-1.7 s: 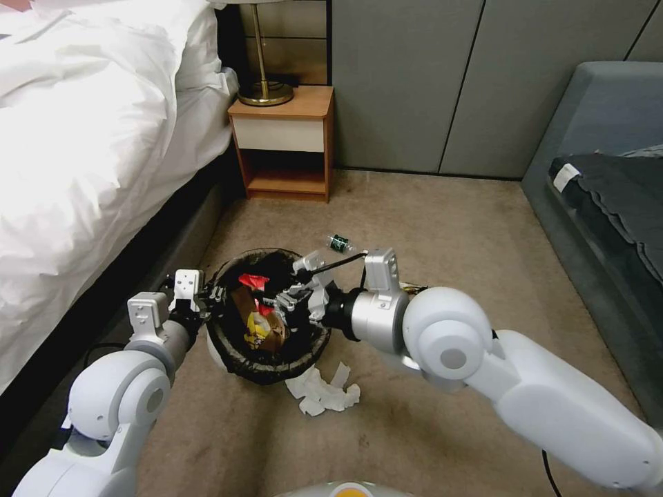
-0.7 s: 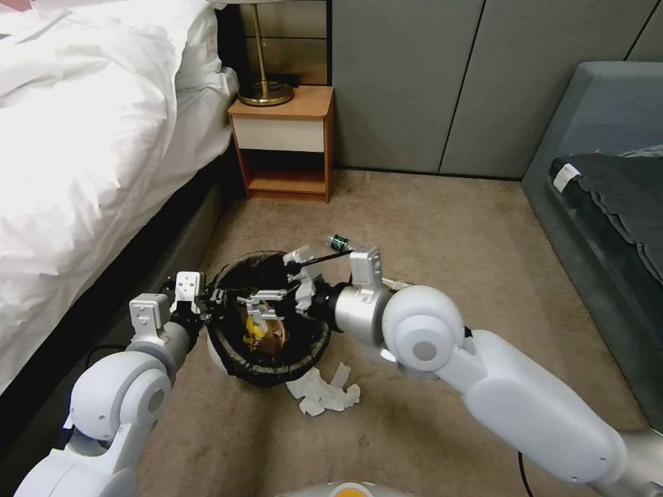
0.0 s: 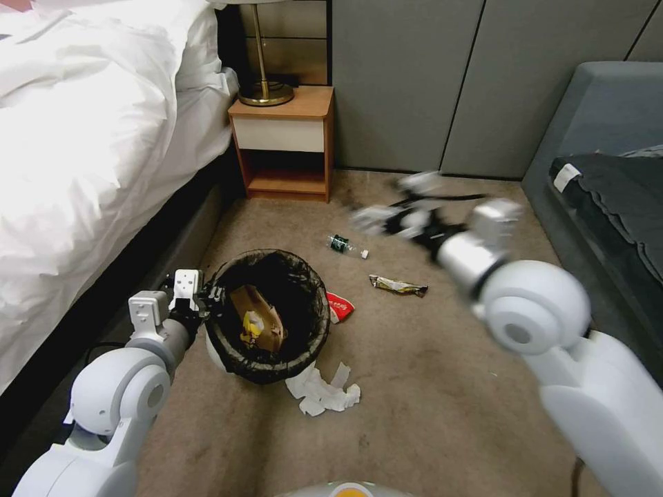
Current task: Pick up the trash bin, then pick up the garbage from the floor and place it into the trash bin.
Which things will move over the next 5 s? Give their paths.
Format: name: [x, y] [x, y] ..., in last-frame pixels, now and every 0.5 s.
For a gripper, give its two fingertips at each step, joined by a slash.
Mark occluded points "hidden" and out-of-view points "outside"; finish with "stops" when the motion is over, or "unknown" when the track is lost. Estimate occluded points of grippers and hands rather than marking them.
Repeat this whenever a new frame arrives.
robot's right gripper: [381, 183]/[334, 198] [548, 229]/[490, 233] [471, 295]/[428, 303] [399, 341]/[365, 356] [363, 374]/[332, 389] [332, 387]/[300, 405] [343, 385]/[312, 402] [342, 385]/[312, 402] [344, 389]/[314, 407] [339, 395]/[315, 409] [327, 398]/[321, 401]

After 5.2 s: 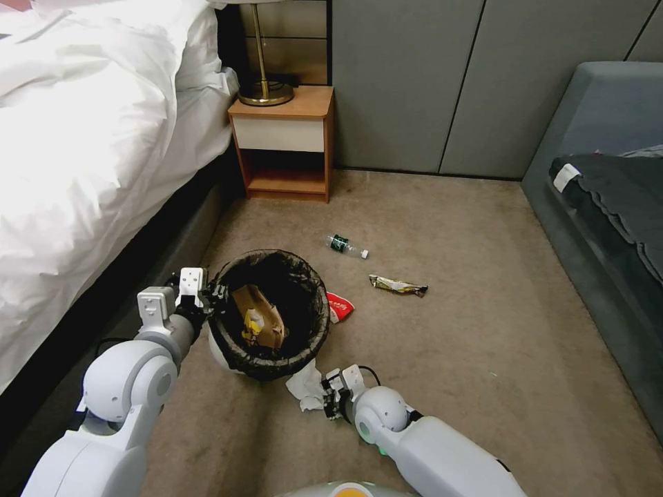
crumpled white tissue: [314, 387] [328, 366] [395, 272] [379, 235] [304, 243] [274, 261] [275, 286] [275, 311] [279, 313] [284, 314] [285, 321]
robot's right gripper: [326, 398]/[326, 398] [339, 376]/[339, 376] [409, 297]/[408, 297] [428, 185]/[428, 185] [294, 214]/[294, 214] [271, 282]/[271, 282] [273, 283]/[260, 287] [275, 282]/[239, 294] [381, 184]/[336, 193] [562, 148]/[497, 154] [599, 248]/[531, 240]

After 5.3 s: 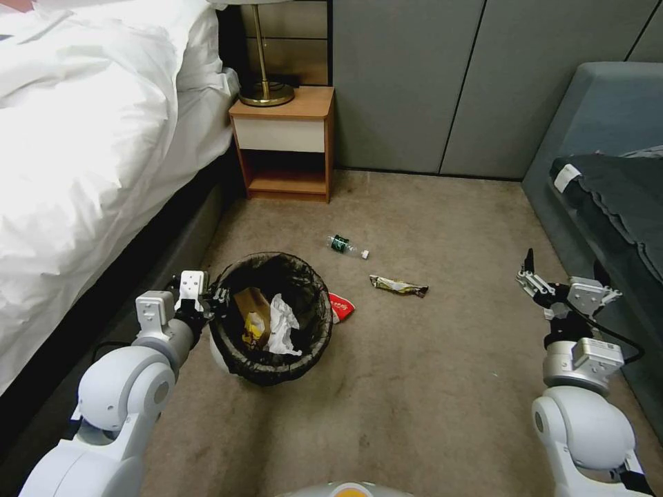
gold foil snack wrapper: [399, 286] [399, 286] [399, 286] [401, 295] [402, 304] [404, 317] [407, 333] [410, 350] [413, 367] [414, 375] [414, 375]
flattened red and white paper cup: [334, 306] [334, 306] [334, 306] [334, 317] [334, 327] [334, 342] [332, 361] [331, 378] [330, 397] [329, 405] [329, 405]
robot's right gripper: [597, 263]/[532, 251] [587, 261]/[525, 249] [580, 258]/[519, 247] [577, 260]/[518, 248] [573, 261]/[514, 250] [570, 262]/[511, 251] [568, 261]/[510, 251] [568, 261]/[510, 251] [566, 262]/[508, 252] [535, 257]/[483, 255] [457, 260]/[422, 273]

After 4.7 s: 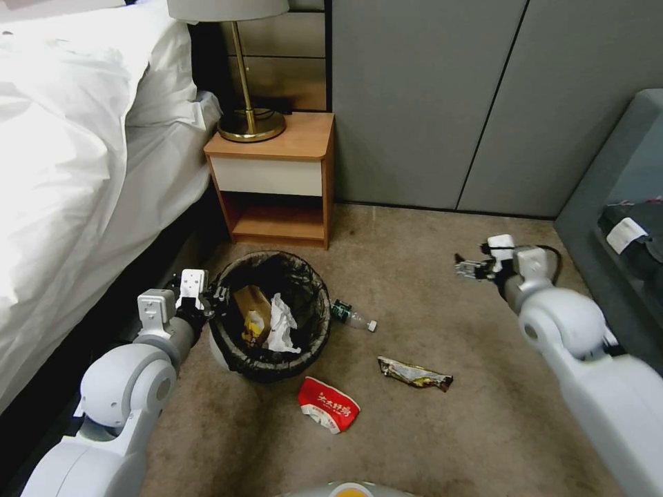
gold foil snack wrapper: [414, 375] [414, 375] [414, 375] [414, 378] [413, 382] [412, 383] [412, 383] [415, 383] [423, 346] [393, 274] [336, 196]
robot's right gripper: [501, 247]/[456, 255] [439, 271]/[407, 285] [406, 310]/[378, 327] [416, 341]/[388, 361] [413, 362]/[386, 384] [415, 367]/[393, 386] [407, 371]/[392, 385] [396, 380]/[396, 380] [402, 349]/[402, 349] [408, 231]/[408, 231] [304, 167]/[304, 167]

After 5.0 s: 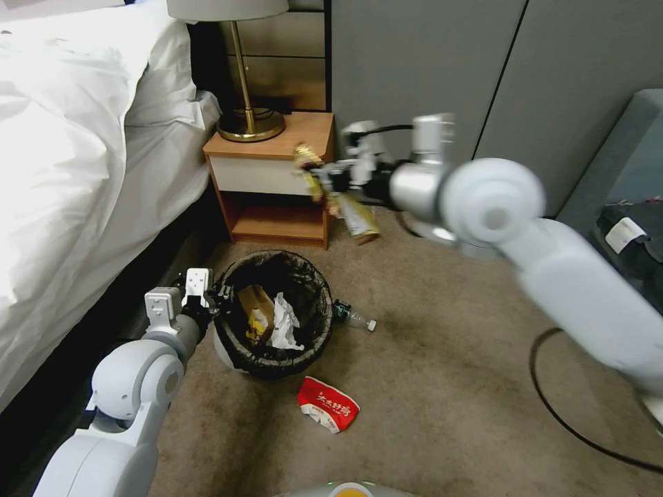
gold foil snack wrapper: [336, 196] [288, 244] [265, 277] [261, 303] [259, 309] stops
robot's right gripper: [304, 167]/[304, 167] [215, 237]/[215, 237] [241, 258]/[240, 258] [248, 258]/[231, 263] [261, 254]/[220, 265] [373, 186]/[331, 194] [527, 187]/[471, 193] [556, 259]/[498, 256] [465, 274]/[425, 284] [406, 317]/[374, 331] [379, 341]/[349, 359]

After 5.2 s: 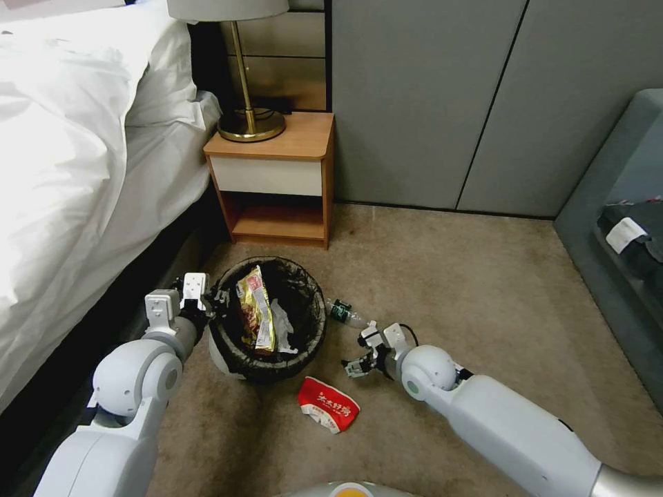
trash bin with black liner: [267, 320] [268, 320] [268, 319] [268, 319] [267, 318] [265, 317] [264, 313] stops
flattened red and white paper cup: [329, 405] [329, 405] [329, 405] [329, 405] [328, 405] [325, 407] [369, 336] [413, 265] [420, 229] [371, 245] [323, 262]
robot's right gripper: [372, 345]/[342, 363] [334, 353]/[304, 376] [318, 372]/[287, 398] [326, 393]/[296, 421] [330, 407]/[302, 432] [331, 412]/[319, 423] [330, 399]/[328, 400] [373, 296]/[372, 296] [473, 187]/[471, 186] [370, 152]/[368, 152] [310, 252]/[309, 252]

